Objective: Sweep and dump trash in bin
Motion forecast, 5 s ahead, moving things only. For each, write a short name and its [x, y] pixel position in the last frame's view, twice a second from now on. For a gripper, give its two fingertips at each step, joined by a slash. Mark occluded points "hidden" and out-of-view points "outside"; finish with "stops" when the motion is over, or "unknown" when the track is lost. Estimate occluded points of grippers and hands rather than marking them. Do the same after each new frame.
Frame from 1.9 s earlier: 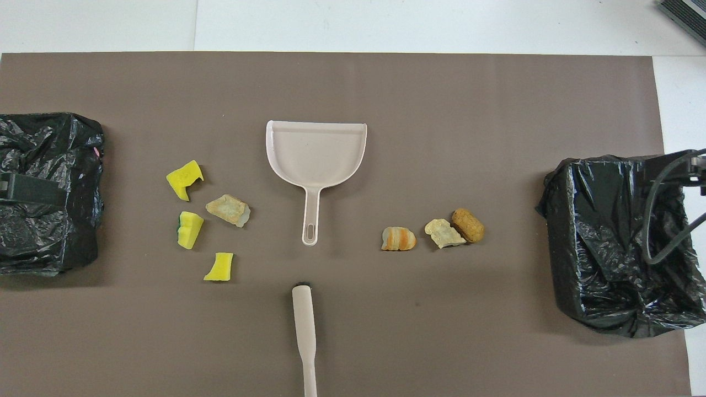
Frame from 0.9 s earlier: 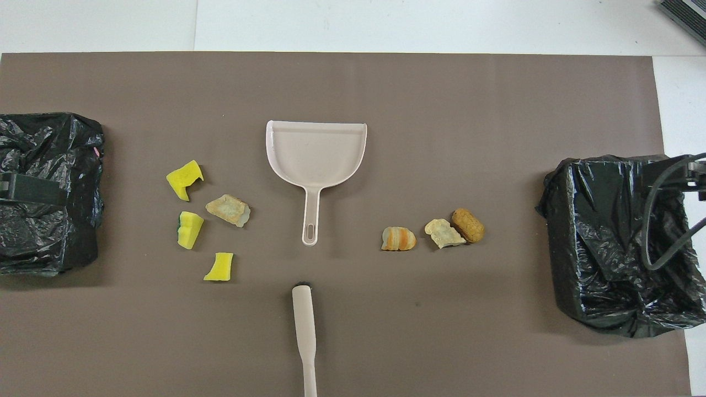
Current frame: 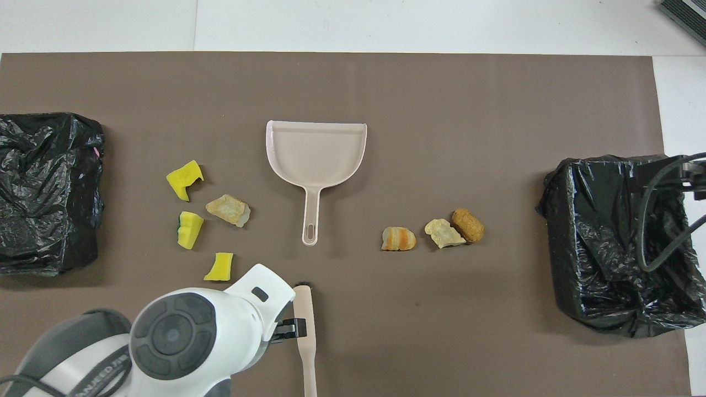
beige hand brush: [306, 347] [306, 347] [306, 347] [300, 345] [292, 340] [229, 296] [140, 209] [127, 180] [131, 178] [140, 171] [134, 156]
robot's left gripper: [289, 327]/[238, 334] [319, 367]/[275, 375] [324, 380]/[287, 386] [312, 380]/[300, 382] [266, 345]/[253, 347] [180, 298]/[167, 299] [120, 230]/[106, 230] [119, 214]/[106, 213] [122, 211]/[110, 210] [131, 201]/[119, 200] [133, 191]/[121, 190]
robot's right gripper: [695, 192]/[635, 185] [695, 192]/[635, 185] [703, 194]/[643, 186] [676, 197]/[617, 191] [607, 175]/[551, 172] [485, 172]/[435, 163] [388, 196]/[342, 187] [344, 216]/[301, 210] [335, 217]/[295, 215] [325, 216]/[307, 216] [326, 218]/[312, 223]

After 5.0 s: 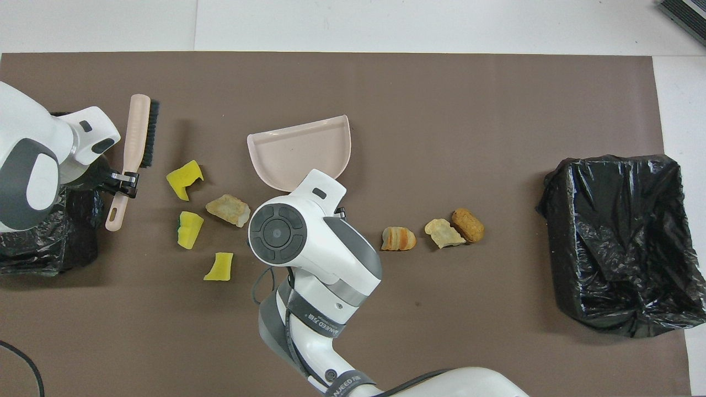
beige dustpan: [303, 162] [315, 169] [323, 186] [321, 202] [309, 205] [306, 208] [304, 217] [305, 234] [306, 238] [306, 241] [309, 245]
beige hand brush: [134, 156] [153, 177] [169, 197] [204, 221] [233, 230] [200, 229] [173, 250] [187, 303] [221, 293] [224, 256] [194, 233]
yellow sponge piece: [184, 179] [187, 180] [195, 189] [230, 212] [267, 231] [269, 233] [273, 242] [280, 259] [280, 263] stops
yellow sponge piece: [190, 229] [190, 229] [190, 229] [204, 232] hidden hidden [227, 243] [228, 242] [239, 229] [263, 204] [266, 202]
yellow sponge piece: [219, 267] [219, 267] [219, 267] [219, 267] [219, 267] [219, 267] [219, 267] [222, 266] [236, 253] [254, 234] [251, 242]
beige bread chunk: [228, 210] [228, 210] [232, 212] [257, 225] [273, 246] [273, 248] [277, 256] [287, 273] [287, 277] [281, 278] [281, 282]
robot's left gripper: [133, 191]/[121, 190] [150, 209]/[139, 208] [167, 233]/[155, 232] [209, 252]/[197, 253] [246, 254]/[234, 255] [189, 250]/[176, 255] [187, 316]/[174, 324] [226, 330]/[214, 336] [236, 304]/[224, 306] [220, 285]/[207, 286] [179, 254]/[166, 255]
robot's right gripper: [326, 218]/[312, 223] [368, 201]/[359, 212] [385, 200]/[381, 214] [380, 198]/[379, 212] [364, 200]/[363, 213] [362, 200]/[362, 214] [364, 203]/[367, 216] [367, 206]/[371, 219] [366, 210]/[369, 223] [368, 225]/[370, 239] [372, 230]/[373, 244]

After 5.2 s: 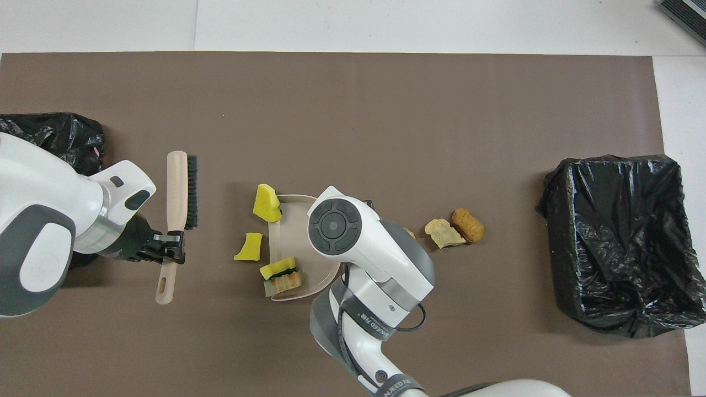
beige dustpan: [311, 246] [311, 246] [311, 246] [311, 246] [313, 240] [340, 220] [421, 188] [521, 189] [613, 211] [667, 236] [681, 247]
beige hand brush: [176, 221] [235, 256] [255, 264] [256, 261] [211, 241] [188, 237] [229, 268] [301, 300] [309, 308] [311, 313] [308, 314]
yellow sponge piece: [278, 268] [278, 268] [281, 268] [292, 265] [295, 247] [321, 227] [399, 197] [500, 200] [596, 222] [652, 246] [652, 255]
yellow sponge piece: [266, 203] [266, 203] [280, 204] [291, 207] [292, 201] [317, 180] [392, 147] [488, 148] [579, 170] [638, 194] [651, 204]
yellow sponge piece: [249, 247] [260, 246] [275, 252] [291, 249] [299, 228] [326, 207] [403, 173] [502, 174] [595, 196] [653, 219] [667, 228]
beige bread chunk: [282, 283] [282, 283] [285, 284] [292, 283] [292, 269] [317, 250] [396, 222] [500, 224] [597, 247] [651, 271] [641, 271]
robot's left gripper: [193, 259]/[181, 260] [244, 288]/[233, 288] [271, 297]/[259, 297] [258, 286]/[246, 288] [203, 273]/[189, 274] [138, 270]/[124, 270] [236, 307]/[222, 307] [305, 335]/[293, 335] [313, 339]/[301, 339] stops
robot's right gripper: [372, 230]/[373, 244] [372, 231]/[373, 245] [372, 231]/[373, 245] [373, 231]/[373, 245] [377, 225]/[378, 239] [417, 194]/[416, 209] [502, 167]/[503, 183] [597, 161]/[599, 177] outside outside outside

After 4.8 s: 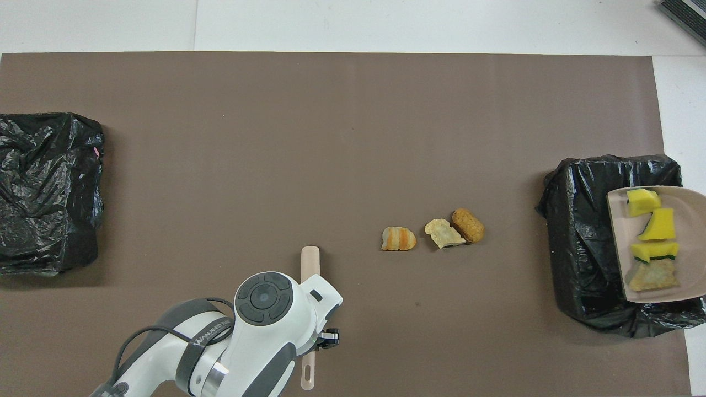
beige dustpan: [675, 243] [696, 257] [701, 261] [695, 252] [691, 246] [666, 241] [647, 235] [558, 167] [483, 133] [416, 134] [351, 127]
yellow sponge piece: [655, 251] [646, 262] [632, 253] [629, 250] [629, 250] hidden hidden [629, 250] stops
yellow sponge piece: [643, 202] [668, 210] [682, 211] [670, 209] [618, 208] hidden hidden [603, 208] hidden [603, 208] [603, 208]
yellow sponge piece: [659, 225] [688, 234] [699, 239] [670, 237] [657, 245] hidden hidden hidden [655, 248] stops
beige bread chunk: [653, 275] [612, 264] [607, 256] [607, 254] [607, 254] hidden hidden [607, 254] hidden [607, 254] [607, 254]
robot's left gripper: [314, 343]/[302, 343] [323, 336]/[286, 339] [289, 271]/[245, 280] [200, 231]/[154, 237] [136, 225]/[88, 225] [53, 218]/outside [13, 202]/outside [47, 200]/outside [71, 200]/[7, 194] stops
robot's right gripper: outside outside outside outside outside outside outside/[701, 253] [620, 228]/[606, 237] [507, 198]/[491, 200] [394, 194]/[380, 194] [332, 188]/[318, 185]

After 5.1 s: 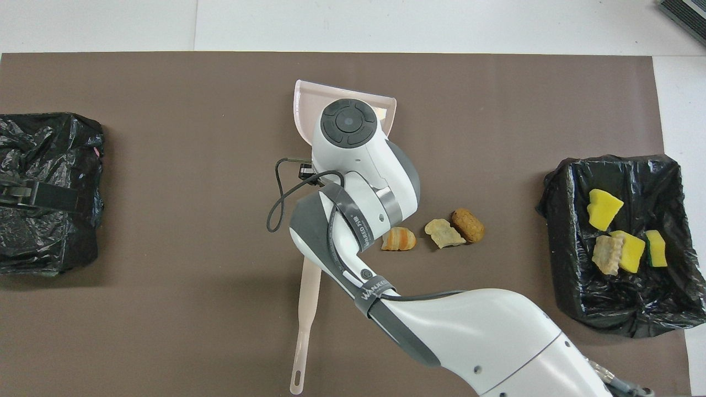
beige dustpan: [342, 126] [323, 136] [322, 137] [322, 137] [322, 137] [322, 137] [322, 137] [322, 137] [320, 135] [271, 160] [266, 177]
beige hand brush: [307, 315] [307, 315] [307, 315] [307, 315] [307, 315] [311, 318] [327, 324] [361, 328] [410, 314] [467, 280] [481, 271]
robot's left gripper: [75, 202]/[12, 196] [87, 177]/[25, 170] [154, 148]/[99, 148] [287, 139]/[239, 144] [316, 151]/[274, 152] [331, 175]/[290, 174] [334, 187]/[298, 185] [313, 186]/[300, 184] [286, 187]/[274, 180] [199, 179]/[194, 165] [193, 211]/[192, 197]
robot's right gripper: [329, 188]/[315, 186] [320, 195]/[284, 190] [320, 245]/[276, 239] [318, 333]/[275, 329] [317, 342]/[291, 339] [312, 341]/[301, 340] [343, 353]/[331, 351] [385, 350]/[373, 348] [428, 334]/[416, 333] [473, 305]/[461, 304] [521, 275]/[509, 275]

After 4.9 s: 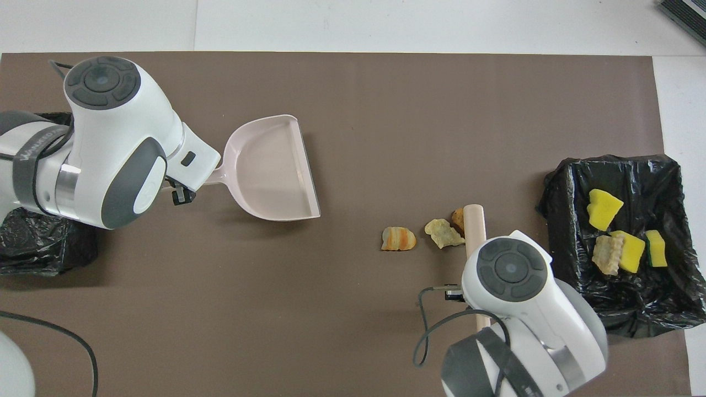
beige dustpan: [263, 170] [284, 214] [293, 217] [296, 217] [299, 216] [299, 214] [298, 209] [297, 205] [298, 208] [290, 191] [263, 162]
beige hand brush: [479, 272] [487, 263] [454, 263] [405, 264] [356, 266] [347, 261] [386, 248] [416, 237] [377, 246] [357, 246] [372, 257]
orange-striped croissant piece: [398, 238] [398, 238] [397, 238] [355, 235] [314, 231] [291, 228] [292, 224] [292, 222] [293, 224] [287, 209] [261, 181]
pale pastry piece: [443, 233] [442, 233] [427, 241] [382, 236] [337, 231] [314, 226] [317, 222] [319, 218] [320, 222] [312, 207] [288, 176]
brown nugget: [468, 225] [462, 225] [438, 220] [409, 207] [380, 194] [364, 186] [364, 186] [364, 186] [341, 190] [311, 171] [274, 142]
robot's left gripper: [190, 208]/[189, 194] [217, 225]/[216, 212] [228, 235]/[225, 221] [234, 239]/[232, 225] [241, 236]/[239, 222] [227, 227]/[224, 213] [230, 227]/[225, 215] [235, 233]/[230, 220] [234, 233]/[230, 221] [227, 218]/[221, 206] [192, 198]/[185, 187]
robot's right gripper: [520, 276]/[508, 276] [488, 287]/[477, 286] [445, 286]/[435, 284] [381, 290]/[370, 288] [331, 293]/[320, 292] [375, 286]/[363, 285] [446, 260]/[435, 261] [415, 258]/[405, 261] [371, 269]/[362, 275] [368, 267]/[358, 272] [379, 297]/[366, 299]

